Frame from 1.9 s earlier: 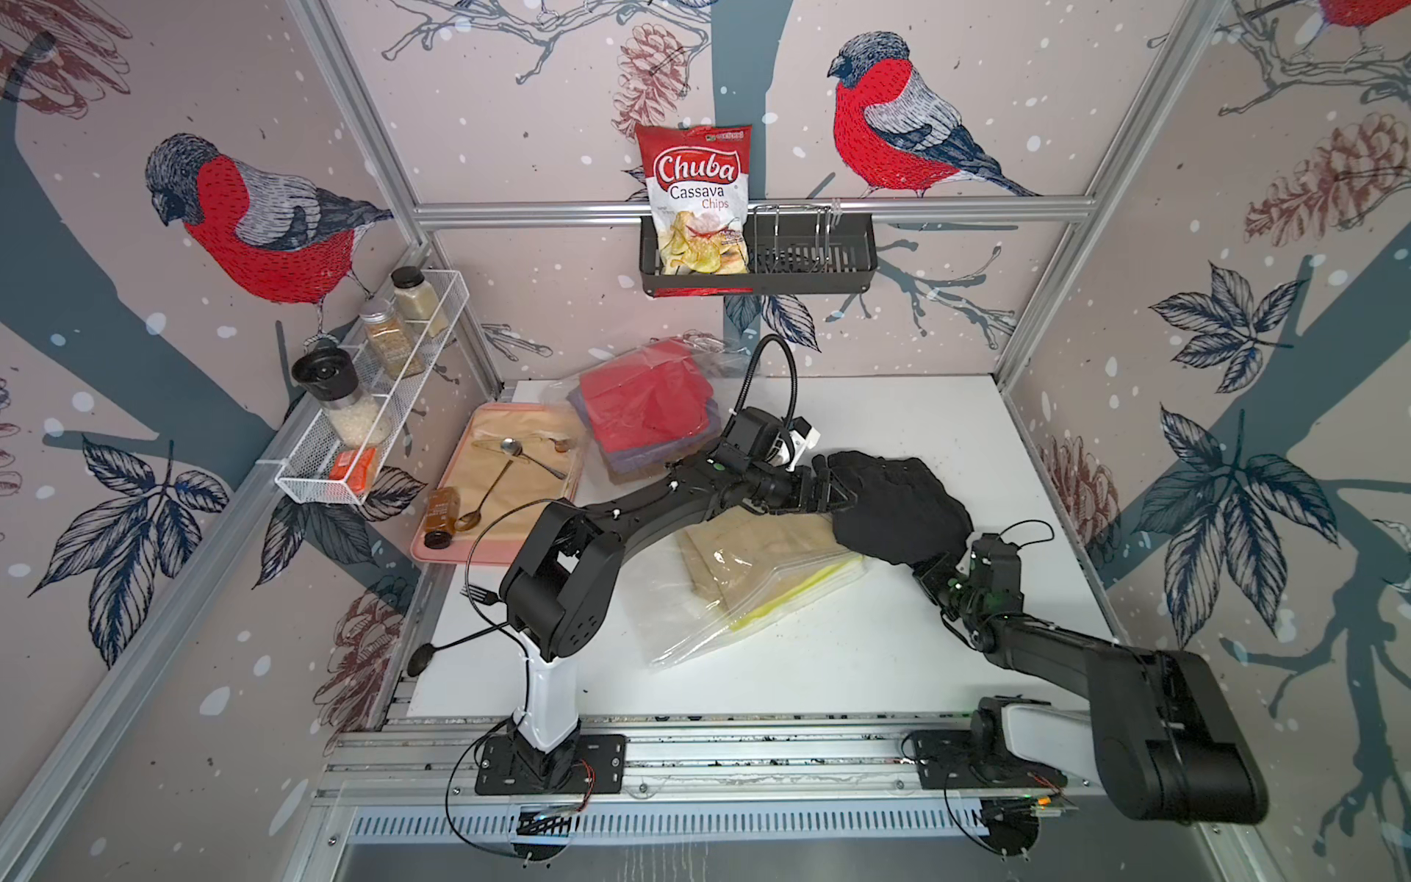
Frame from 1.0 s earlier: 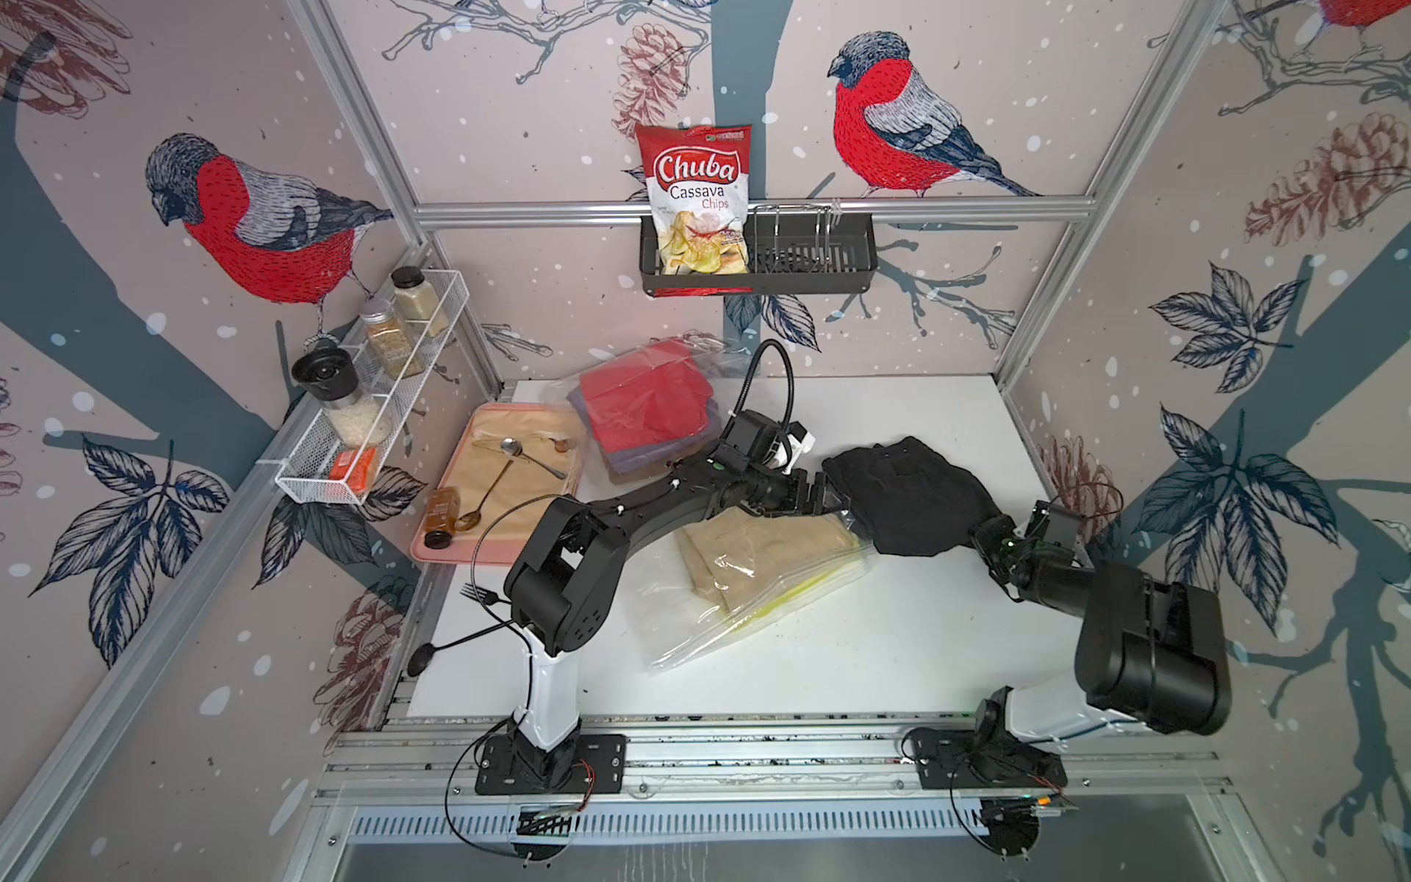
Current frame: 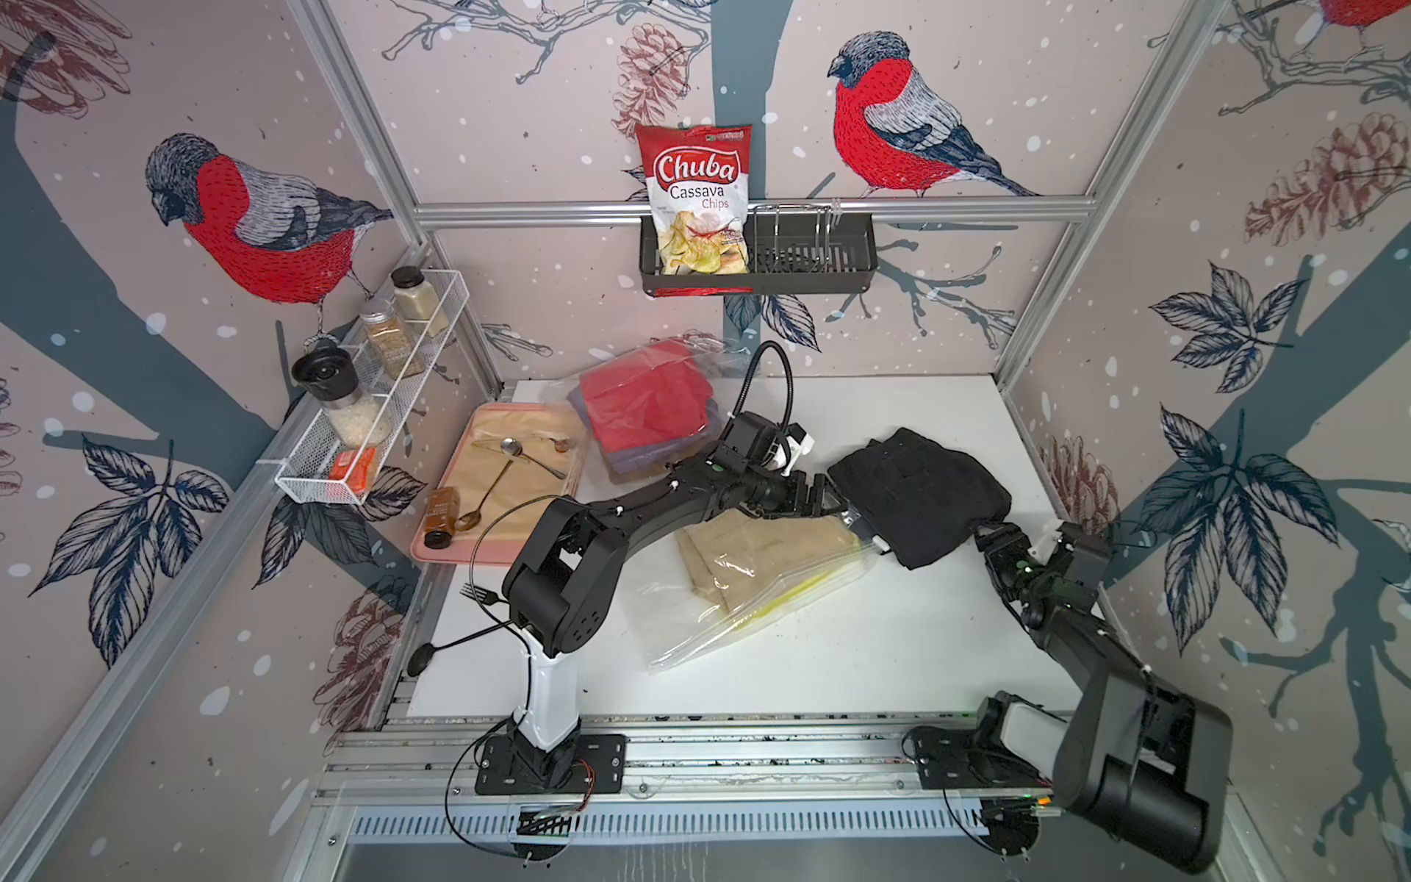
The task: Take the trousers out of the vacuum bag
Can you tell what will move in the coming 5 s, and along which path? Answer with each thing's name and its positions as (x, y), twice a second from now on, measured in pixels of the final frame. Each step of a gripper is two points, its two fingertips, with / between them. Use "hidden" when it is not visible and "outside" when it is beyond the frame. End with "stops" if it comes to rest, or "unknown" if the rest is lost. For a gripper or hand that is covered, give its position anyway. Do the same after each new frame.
black trousers: (917, 494) (917, 494) (917, 494) (925, 491) (937, 492) (954, 510) (959, 514) (959, 514) (943, 506) (922, 498) (924, 499)
robot's left gripper: (809, 509)/(846, 507) (807, 514)/(843, 512) (807, 514)/(843, 513) (807, 515)/(843, 513) (806, 517)/(843, 515) (831, 494)/(867, 494) (893, 489)/(926, 488) (915, 504)/(945, 498) (899, 496)/(931, 491) (884, 473)/(917, 466) (901, 473)/(935, 469)
robot's right gripper: (973, 524)/(985, 551) (911, 530)/(924, 559) (909, 538)/(925, 570) (920, 533)/(927, 551) (966, 511)/(968, 516) (951, 556)/(960, 576) (987, 522)/(1011, 566) (991, 503)/(1015, 544) (944, 520)/(972, 558) (907, 516)/(934, 550) (990, 511)/(1017, 552)

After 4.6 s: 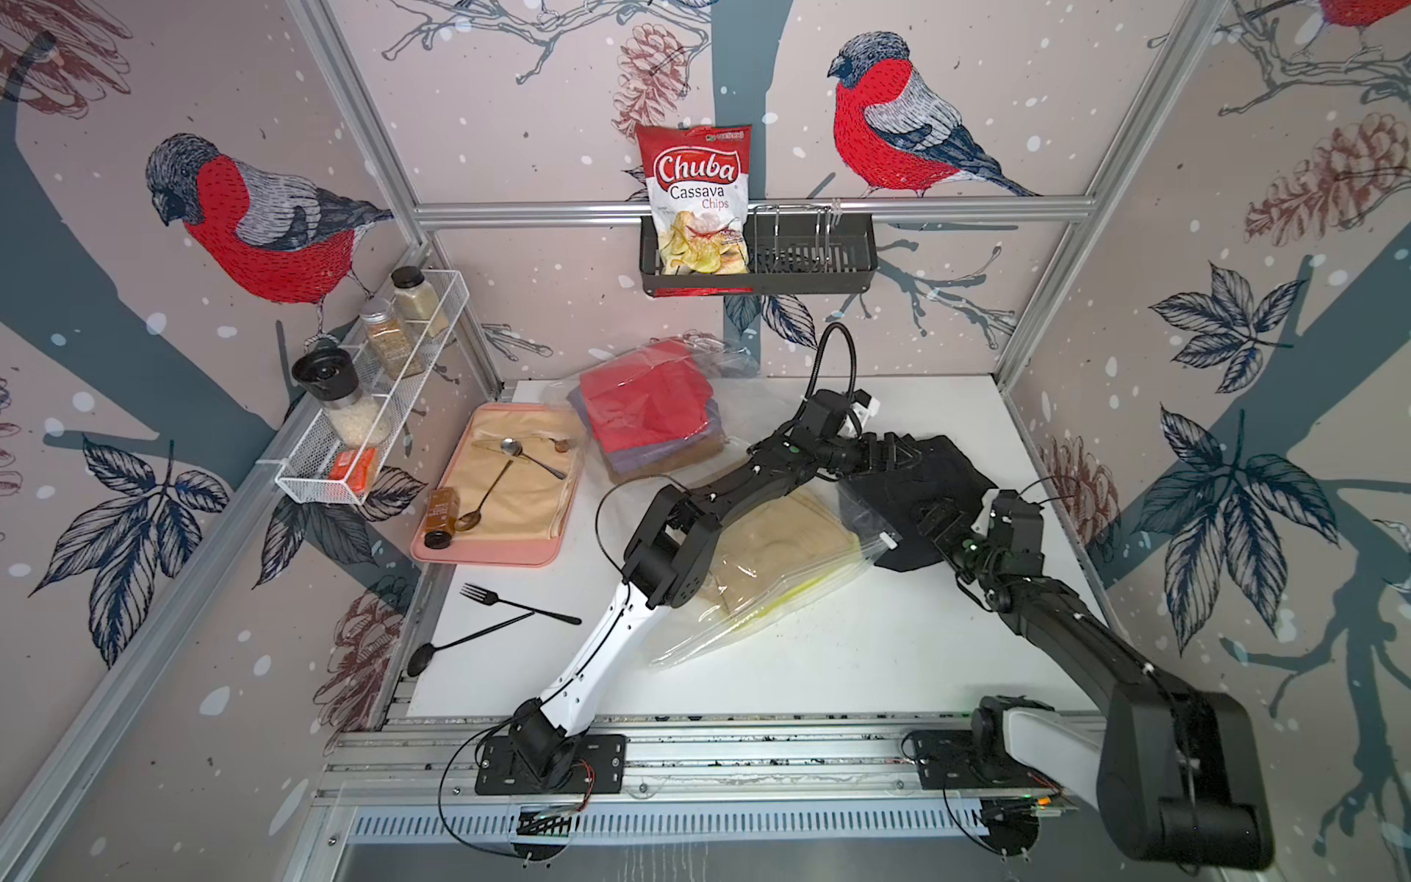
robot's left gripper: (887, 466)/(920, 459) (899, 479)/(933, 474) (891, 494)/(923, 489) (885, 496)/(917, 493) (886, 497)/(917, 494) (886, 497)/(916, 494) (884, 496)/(914, 493) (881, 498)/(910, 495) (880, 499)/(910, 495) (882, 501)/(913, 497) (890, 489)/(921, 485)
robot's right gripper: (918, 508)/(946, 542) (989, 509)/(1015, 549) (983, 520)/(1005, 564) (990, 513)/(1008, 557) (984, 510)/(993, 551) (986, 508)/(989, 547) (981, 501)/(983, 508) (986, 502)/(1001, 518) (1002, 487)/(1037, 524) (971, 488)/(998, 519) (977, 522)/(1000, 554)

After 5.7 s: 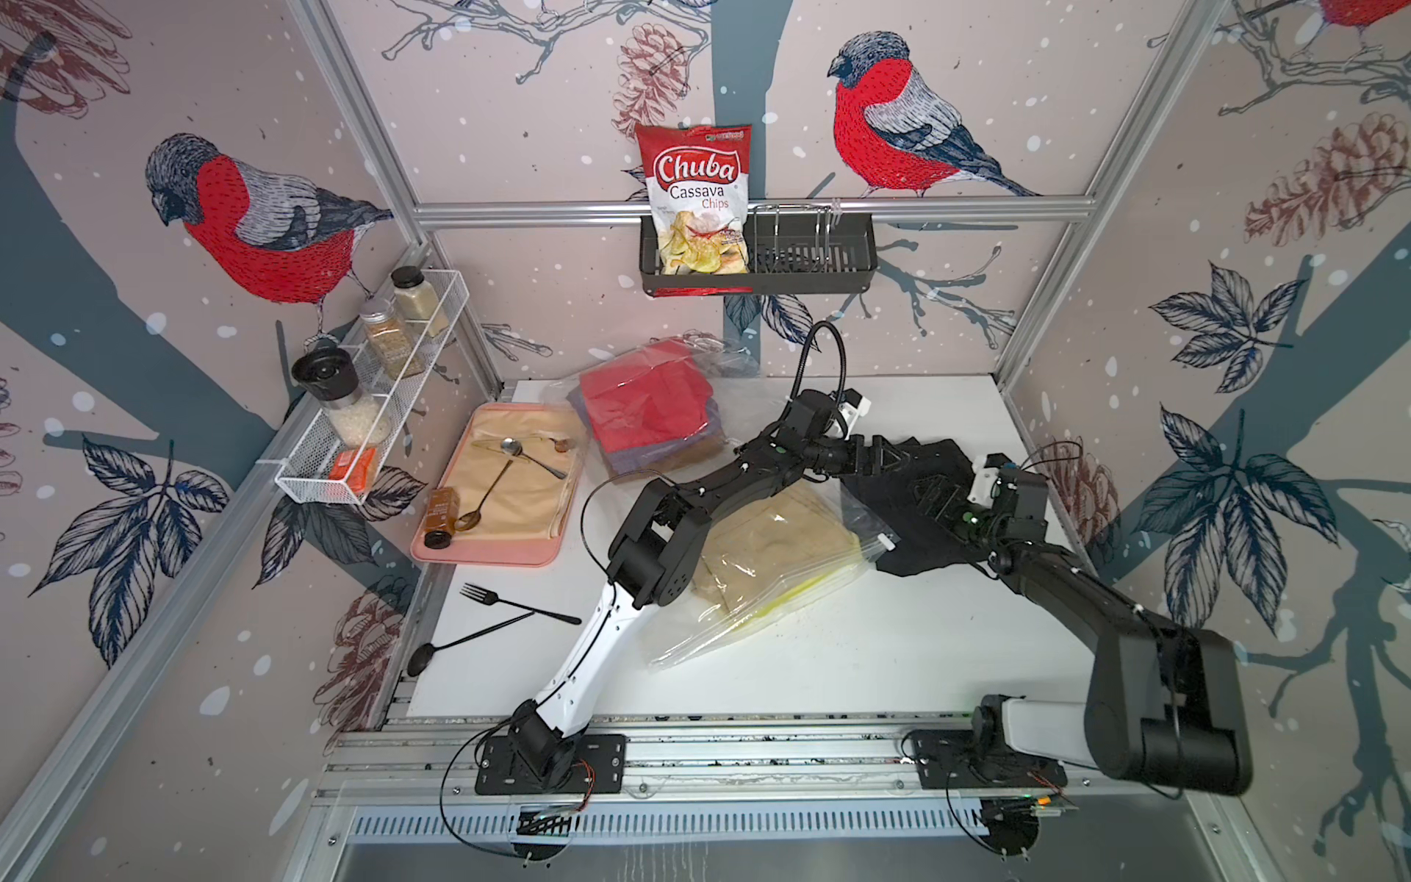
black trousers: (919, 503) (917, 496) (944, 478) (952, 478) stops
robot's left gripper: (875, 463)/(908, 461) (874, 472)/(905, 467) (857, 465)/(889, 463) (842, 460)/(876, 463) (797, 458)/(840, 473) (770, 524)/(818, 558) (751, 550)/(800, 584) (772, 541)/(783, 548) (783, 526)/(785, 528) stops
robot's right gripper: (912, 486)/(943, 510) (902, 495)/(926, 520) (933, 474)/(954, 501) (941, 475)/(965, 503) (919, 439)/(949, 459) (898, 504)/(926, 519) (885, 555)/(907, 569) (865, 579)/(874, 591) (836, 579)/(842, 590) (807, 589)/(816, 600) (793, 577)/(801, 589)

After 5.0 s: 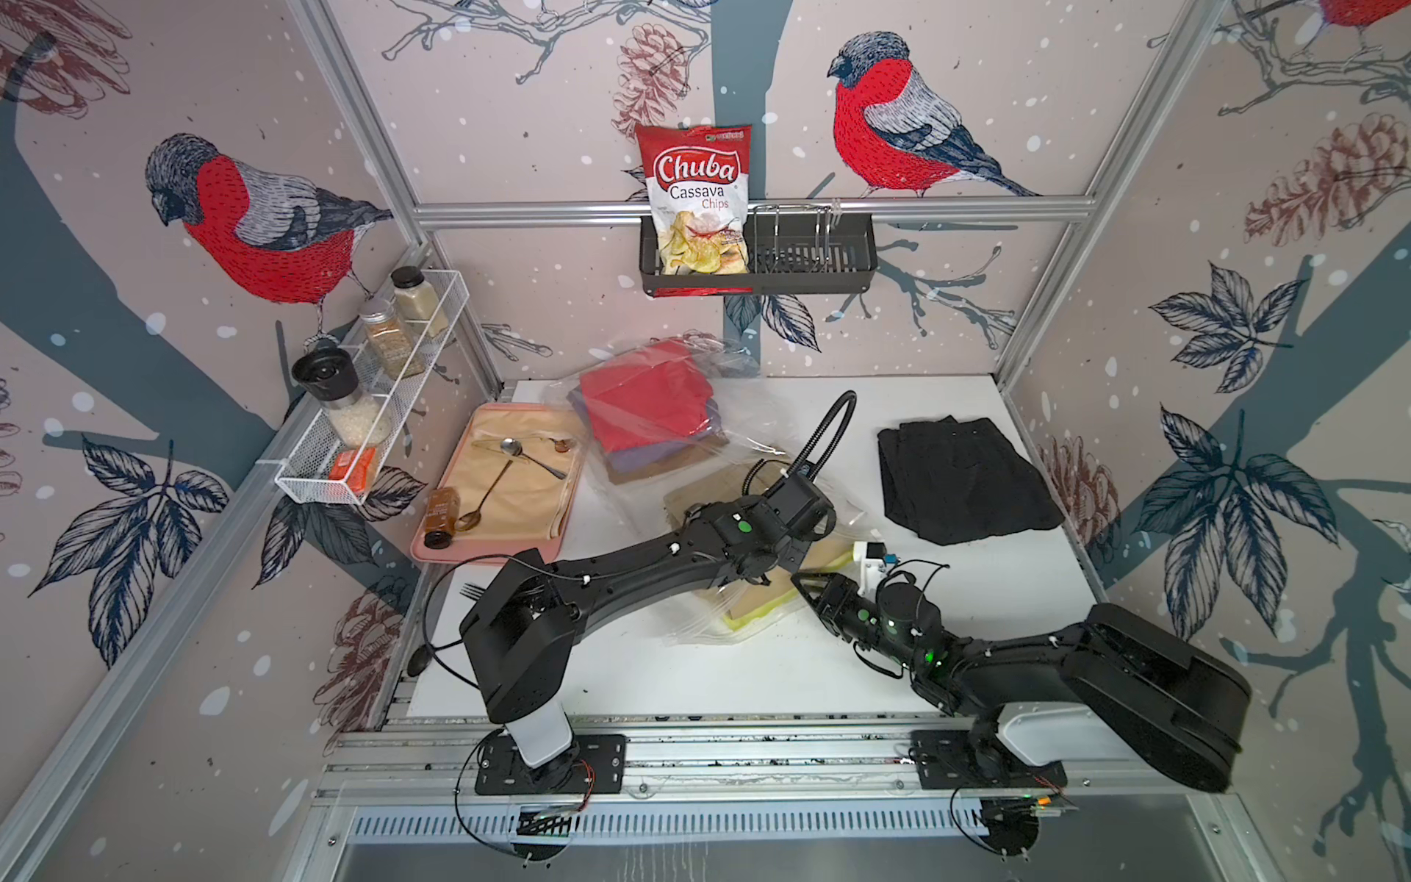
tan folded trousers: (756, 534) (756, 534) (756, 534) (758, 538) (767, 554) (776, 570) (787, 582) stops
robot's right gripper: (793, 577)/(801, 589) (792, 572)/(799, 584) (791, 561)/(797, 575) (788, 552)/(790, 558) (791, 545)/(792, 547) (806, 577)/(806, 578) (823, 596)/(827, 602) (819, 579)/(828, 599) (871, 547)/(874, 574) (875, 559)/(884, 590) (862, 558)/(874, 588)

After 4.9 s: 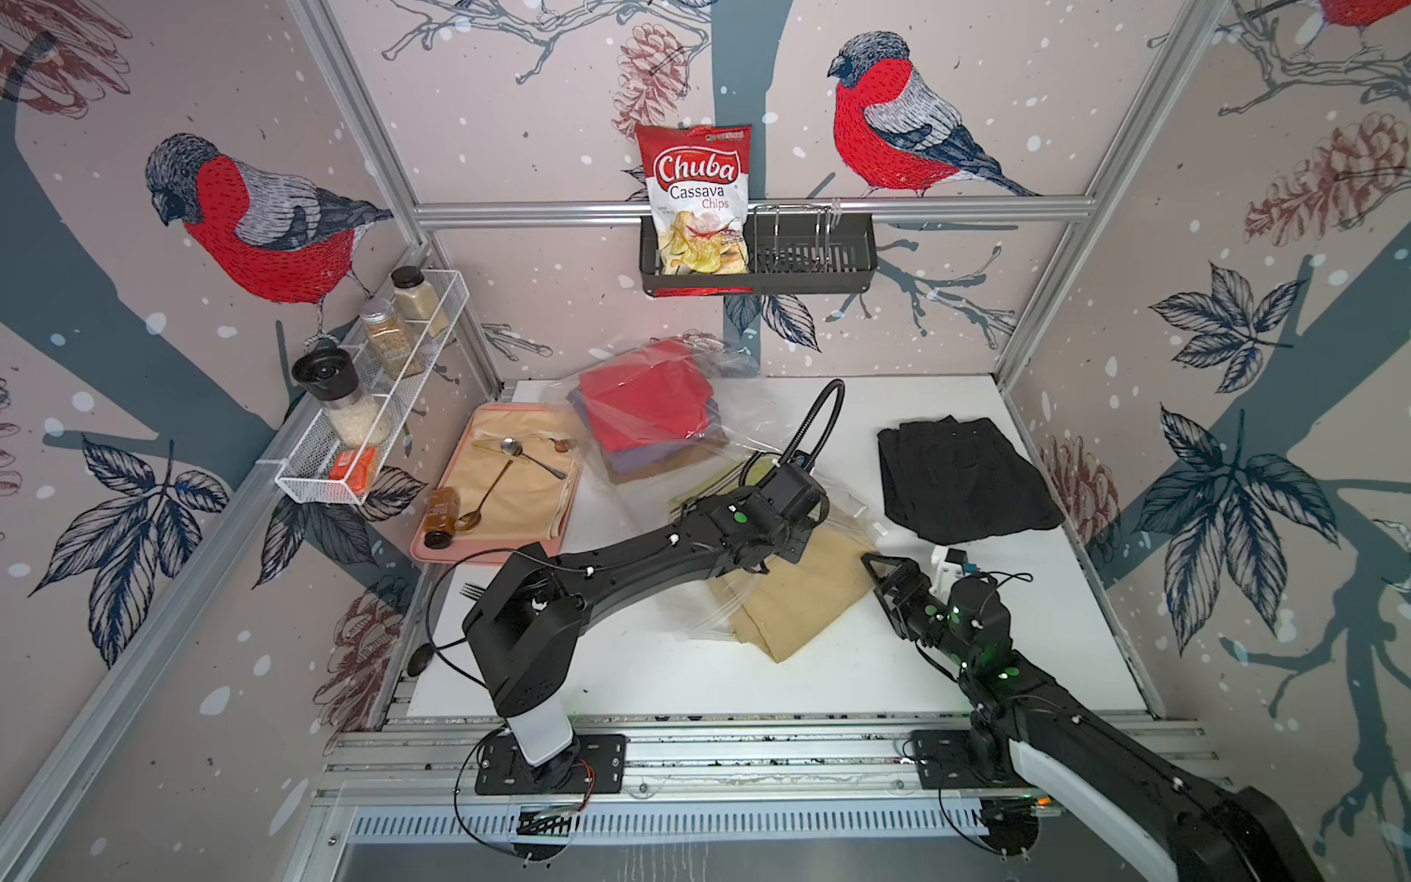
robot's right gripper: (865, 558)/(876, 588) (846, 567)/(859, 595) (835, 567)/(845, 587) (828, 570)/(834, 586) (827, 574)/(831, 587) (832, 567)/(836, 579) (834, 566)/(835, 570) (830, 565)/(831, 568) (827, 556)/(828, 558) (833, 561)/(836, 563) (844, 556)/(847, 557)

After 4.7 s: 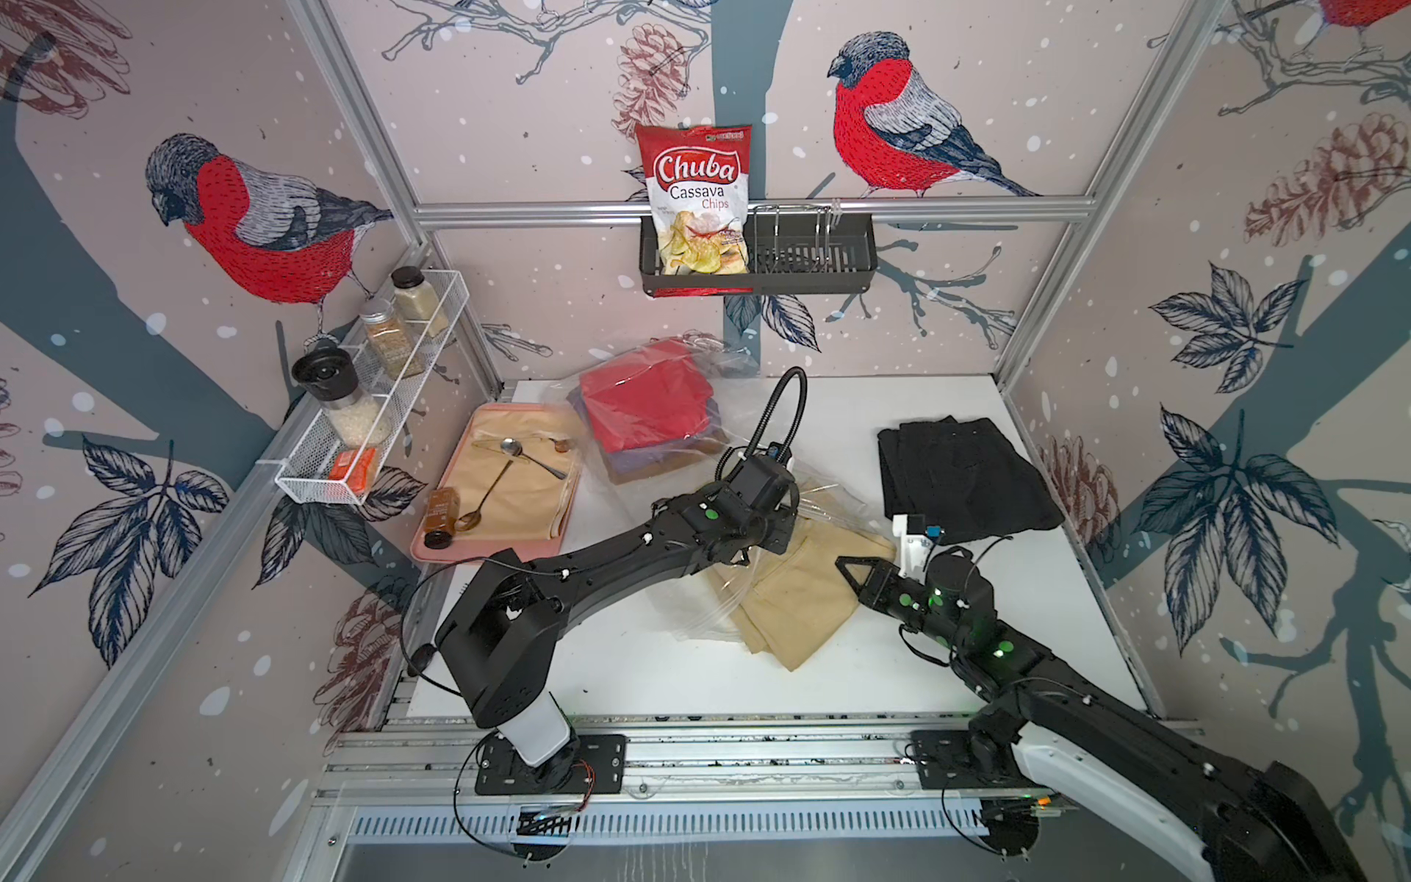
tan folded trousers: (802, 587) (822, 587) (854, 571) (891, 543) (937, 478) (943, 458) (967, 445) (970, 440) (968, 431) (960, 426) (957, 424)
robot's left gripper: (778, 515)/(779, 516) (777, 511)/(783, 513) (759, 499)/(807, 513) (763, 497)/(790, 507) (818, 565)/(819, 566) (874, 549)/(875, 549) (916, 494)/(916, 494) (925, 455)/(926, 455) (928, 419)/(928, 419) (909, 417)/(909, 416) (892, 416)/(895, 415)
robot's right gripper: (839, 560)/(842, 562) (849, 551)/(852, 552) (867, 532)/(870, 533) (901, 500)/(905, 502) (954, 431)/(959, 433) (964, 407)/(969, 410) (992, 396)/(995, 399) (999, 401)/(1001, 404) (1004, 402)/(1006, 405) (998, 394)/(999, 397) (991, 376)/(994, 379)

